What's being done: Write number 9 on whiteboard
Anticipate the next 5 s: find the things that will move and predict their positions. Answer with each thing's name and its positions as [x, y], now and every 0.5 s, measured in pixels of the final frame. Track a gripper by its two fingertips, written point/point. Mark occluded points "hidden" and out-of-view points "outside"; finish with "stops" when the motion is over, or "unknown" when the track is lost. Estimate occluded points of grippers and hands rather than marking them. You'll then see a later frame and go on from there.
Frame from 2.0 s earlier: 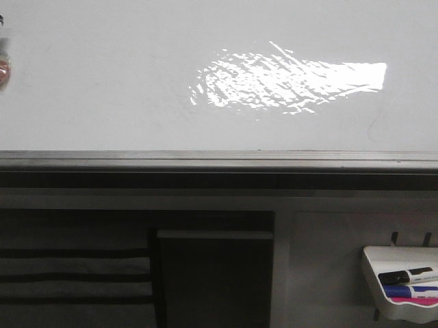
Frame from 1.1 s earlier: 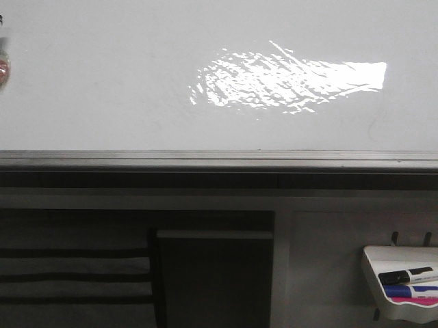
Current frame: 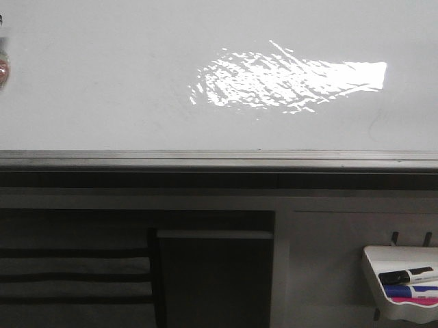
left gripper: outside outside outside outside outside outside outside [14, 105]/[2, 82] [5, 71]/[1, 89] outside outside

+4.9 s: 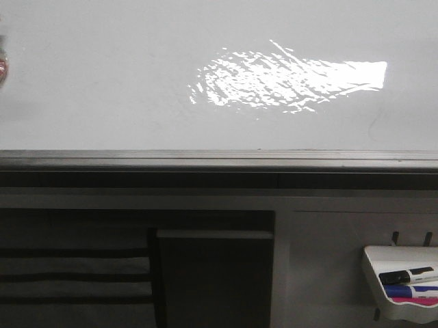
black-tipped marker with taped red magnet: [1, 59] [1, 55] [12, 49] [31, 42] [68, 46] [79, 51] [86, 44] [136, 40] [258, 33] [304, 31] [280, 37]
left gripper: outside [3, 77]/[0, 72] [3, 76]/[0, 70] [2, 75]/[0, 68] [12, 97]/[8, 65] [16, 105]/[18, 71] [29, 98]/[30, 63] [21, 71]/[32, 41] outside outside outside
right gripper: outside outside outside outside outside [171, 4]/[195, 8] [112, 50]/[146, 49] [160, 41]/[185, 41] [276, 29]/[298, 34] [315, 28]/[336, 35] [287, 35]/[305, 42]

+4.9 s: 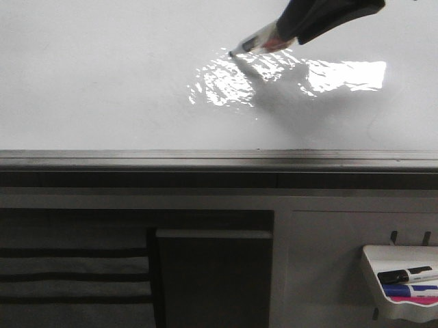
black-tipped marker with taped red magnet: [275, 35] [300, 44] [308, 117] [287, 11] [298, 8] [300, 8] [300, 11] [135, 13] [2, 27] [3, 48] [4, 58]
left gripper: outside outside outside [21, 14]/[23, 1] [257, 52]/[264, 29] [279, 56]/[275, 36] [272, 59]/[274, 36] outside outside outside outside
right gripper: [281, 33]/[300, 40] [308, 40]/[328, 48] [319, 112]/[340, 118] [346, 0]/[357, 8] [363, 0]/[375, 3] [364, 0]/[376, 3] [367, 0]/[378, 5] outside outside outside outside

